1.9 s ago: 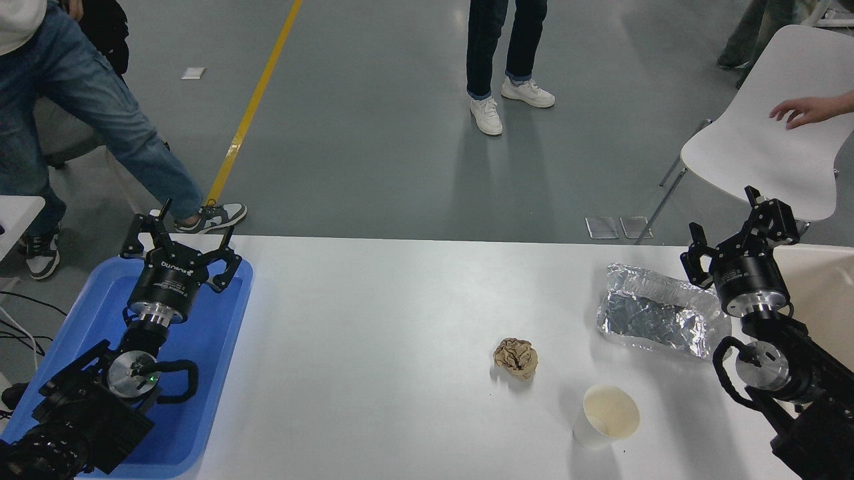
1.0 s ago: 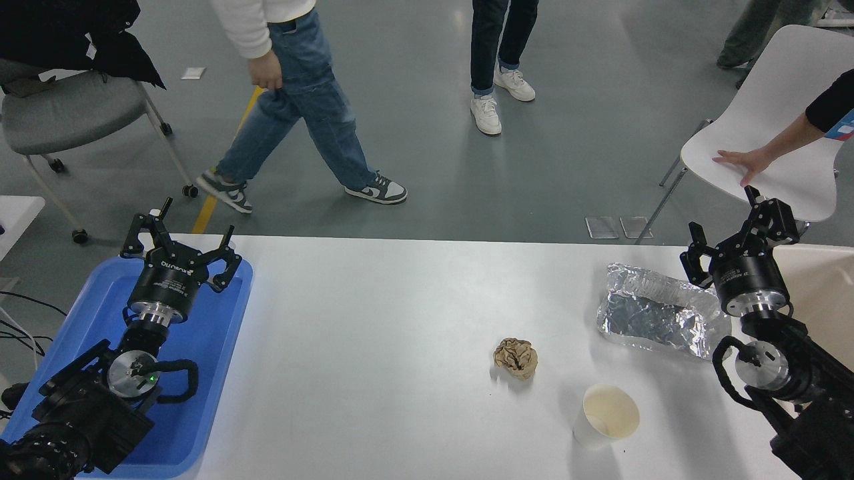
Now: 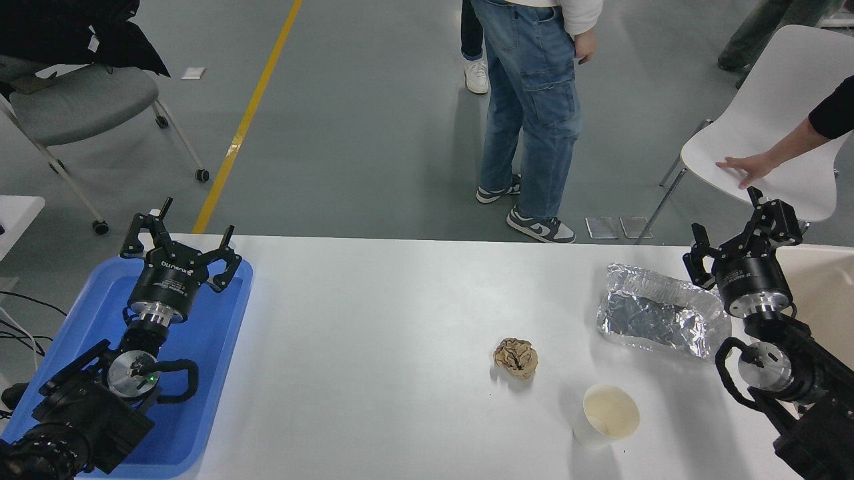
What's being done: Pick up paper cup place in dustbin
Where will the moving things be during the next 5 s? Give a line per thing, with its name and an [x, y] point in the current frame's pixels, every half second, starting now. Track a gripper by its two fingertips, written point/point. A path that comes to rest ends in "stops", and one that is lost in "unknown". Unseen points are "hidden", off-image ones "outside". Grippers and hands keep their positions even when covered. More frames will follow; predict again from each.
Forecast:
robot's right gripper: [747, 191]/[696, 225] [748, 192]/[697, 226] [738, 174]/[698, 215] [666, 168]/[673, 210] [645, 219]/[691, 238] [650, 234]/[710, 245] [634, 223]/[700, 227] [616, 245]/[682, 245] [620, 348]/[685, 345] [620, 399]/[678, 394] [618, 413]/[656, 410]

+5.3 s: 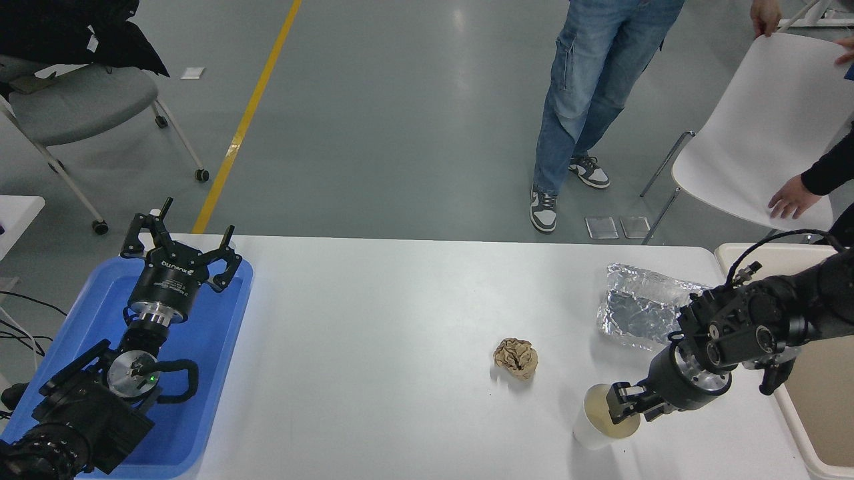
white paper cup: [606, 416] [609, 396] [623, 307] [635, 225] [652, 189] [738, 163] [829, 168] hidden hidden [839, 360] hidden
robot's right gripper: [632, 419]/[632, 419] [629, 397]/[629, 397] [647, 301]/[647, 301] [660, 229]/[660, 229] [669, 199]/[669, 199] [784, 148]/[784, 148] outside outside outside [848, 356]/outside [832, 297]/outside

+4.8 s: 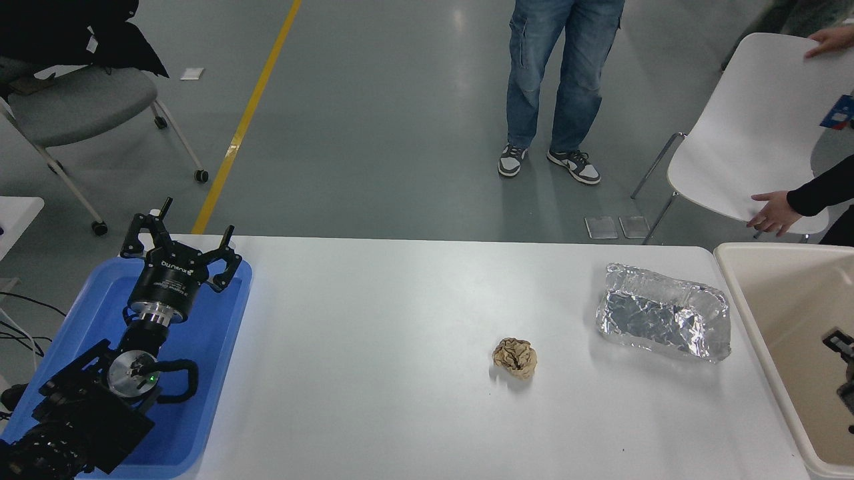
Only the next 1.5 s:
robot's right gripper: [844, 339]/outside [776, 203]/[819, 240] [679, 136]/[731, 161] [656, 195]/[724, 204]

